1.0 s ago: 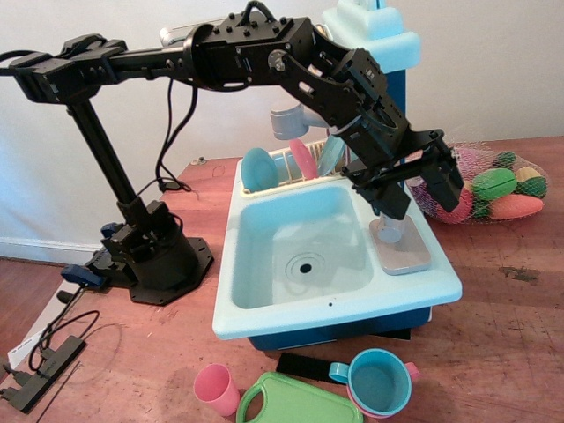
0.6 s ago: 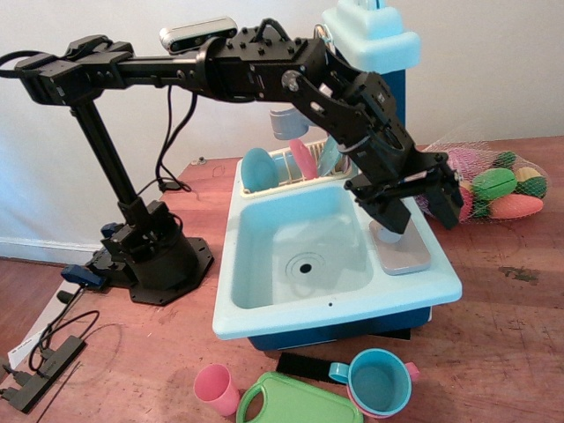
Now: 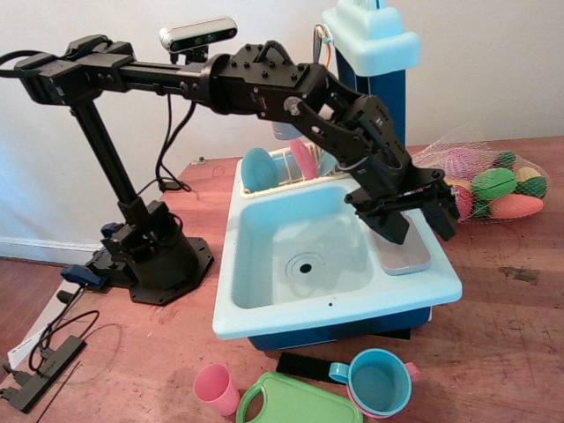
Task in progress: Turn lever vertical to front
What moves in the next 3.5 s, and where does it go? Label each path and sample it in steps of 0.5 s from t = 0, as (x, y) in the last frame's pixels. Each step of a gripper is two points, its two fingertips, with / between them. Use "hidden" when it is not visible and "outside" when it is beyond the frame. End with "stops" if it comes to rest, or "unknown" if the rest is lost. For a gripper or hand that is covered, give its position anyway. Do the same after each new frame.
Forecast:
gray faucet lever: (389, 222) (381, 228) stops
black robot gripper: (400, 241)/(449, 237) (366, 236)/(408, 230) (361, 252)/(402, 247) (312, 259)/(348, 257) (260, 250)/(291, 248) stops

